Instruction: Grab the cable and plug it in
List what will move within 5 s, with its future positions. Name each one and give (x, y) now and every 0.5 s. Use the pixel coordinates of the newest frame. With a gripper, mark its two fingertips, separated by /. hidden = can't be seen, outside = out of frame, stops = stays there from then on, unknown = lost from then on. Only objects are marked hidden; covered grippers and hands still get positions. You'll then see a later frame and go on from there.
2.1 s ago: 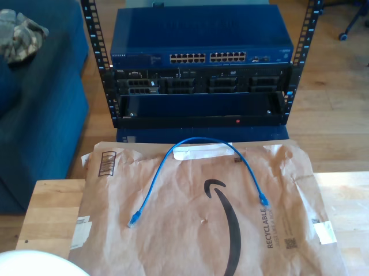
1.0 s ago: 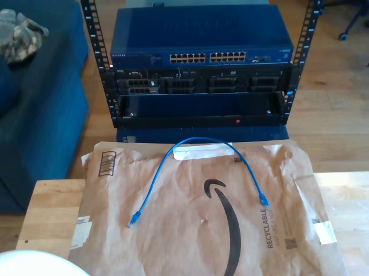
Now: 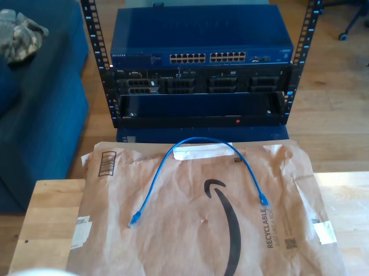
blue ethernet cable: (196, 171) (196, 171) (196, 171) (196, 171) (196, 171) (197, 172) (200, 173) (215, 179) (268, 205) (334, 227) (337, 214)
robot's left gripper: outside outside outside/(21, 255) outside/(25, 261) outside/(29, 260) outside/(29, 260) outside/(30, 261) outside/(31, 259) (84, 241)/(95, 211) (140, 173)/(150, 144) (188, 118)/(195, 88)
robot's right gripper: outside outside (285, 194)/(314, 222) (166, 191)/(196, 212) (135, 191)/(163, 208) (143, 192)/(168, 208) (149, 196)/(161, 204) (152, 194)/(154, 195) (206, 183)/(207, 185) (290, 201)/(291, 204) (308, 183)/(308, 186)

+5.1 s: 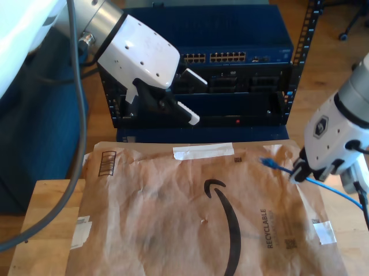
blue ethernet cable: (336, 210) (326, 198) (313, 188) (301, 179) (291, 171) (285, 164) stops
robot's left gripper: (192, 116)/(198, 86) (216, 96)/(222, 68) (215, 95)/(221, 67) (215, 96)/(221, 68) (213, 98)/(221, 67) (206, 95)/(214, 64) (208, 94)/(213, 75) (208, 93)/(212, 78) (213, 85)/(216, 71) (206, 82)/(209, 70) (206, 82)/(209, 72)
robot's right gripper: (299, 177)/(299, 180) (289, 161)/(289, 164) (276, 144)/(276, 147) (259, 125)/(259, 128) (254, 117)/(254, 119) (248, 104)/(248, 106) stops

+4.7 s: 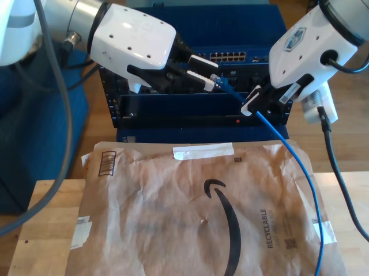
blue ethernet cable: (285, 164) (285, 164) (285, 164) (284, 164) (275, 168) (265, 170) (258, 160) (255, 156) (253, 152) (253, 145) (251, 143)
robot's left gripper: (206, 81)/(208, 70) (207, 82)/(209, 72) (207, 82)/(209, 73) (208, 83)/(209, 76) (209, 82)/(209, 78) (212, 89)/(213, 85) (190, 66)/(191, 64) (188, 65)/(188, 64) (183, 54)/(184, 54) (174, 34)/(176, 34) (169, 29)/(172, 30)
robot's right gripper: (248, 105)/(248, 108) (248, 105)/(248, 108) (248, 105)/(248, 108) (246, 105)/(246, 107) (245, 105)/(245, 108) (251, 63)/(250, 96) (255, 50)/(254, 84) (259, 35)/(256, 72) outside/(258, 50) outside/(235, 60) outside/(236, 39)

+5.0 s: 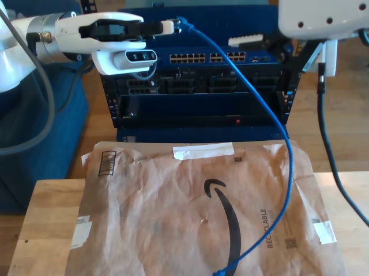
blue ethernet cable: (251, 143) (254, 135) (265, 139) (271, 141) (268, 142) (268, 142) (269, 141) (272, 141) (276, 141) (283, 139) (298, 137)
robot's left gripper: (169, 29)/(172, 30) (167, 11)/(171, 11) (183, 11)/(187, 11) (189, 12)/(193, 13) (189, 13)/(193, 15) (189, 13)/(193, 15) (189, 12)/(193, 14) (189, 14)/(193, 16) (189, 15)/(193, 18) (190, 17)/(194, 20) (184, 17)/(199, 25)
robot's right gripper: outside/(236, 39) outside/(228, 42) outside/(222, 45) outside/(217, 40) outside/(218, 37) outside/(213, 31) (214, 2)/(212, 31) (213, 2)/(211, 29) (213, 3)/(211, 28) (211, 8)/(209, 27) (211, 11)/(210, 20)

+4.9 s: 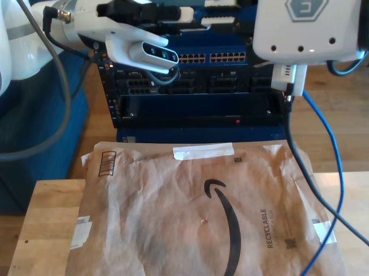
blue ethernet cable: (298, 137) (298, 138) (320, 151) (334, 165) (337, 175) (338, 183) (336, 189) (335, 199) (323, 204) (298, 193) (288, 191)
robot's left gripper: (187, 18)/(198, 24) (170, 22)/(196, 29) (110, 92)/(119, 88) outside outside outside outside outside stops
robot's right gripper: (209, 11)/(208, 20) (227, 9)/(225, 17) (281, 30)/(278, 36) (298, 61)/(296, 66) (299, 74)/(297, 79) (298, 89)/(297, 94) (293, 92)/(291, 97) (289, 109)/(288, 114) (269, 128)/(269, 133) (233, 106)/(233, 111) (215, 106)/(215, 110)

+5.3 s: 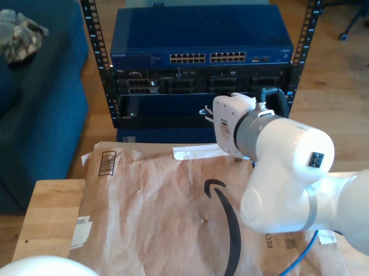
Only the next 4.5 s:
blue ethernet cable: (283, 193) (279, 187) (270, 168) (272, 166) (268, 158) (266, 154) (265, 150) stops
robot's right gripper: (212, 111)/(212, 115) (214, 98)/(214, 102) (222, 69)/(222, 73) (233, 77)/(233, 81) (237, 69)/(236, 72) (247, 67)/(246, 70) (247, 63)/(246, 66) (248, 64)/(247, 67) (246, 60)/(246, 63) (245, 61)/(244, 64)

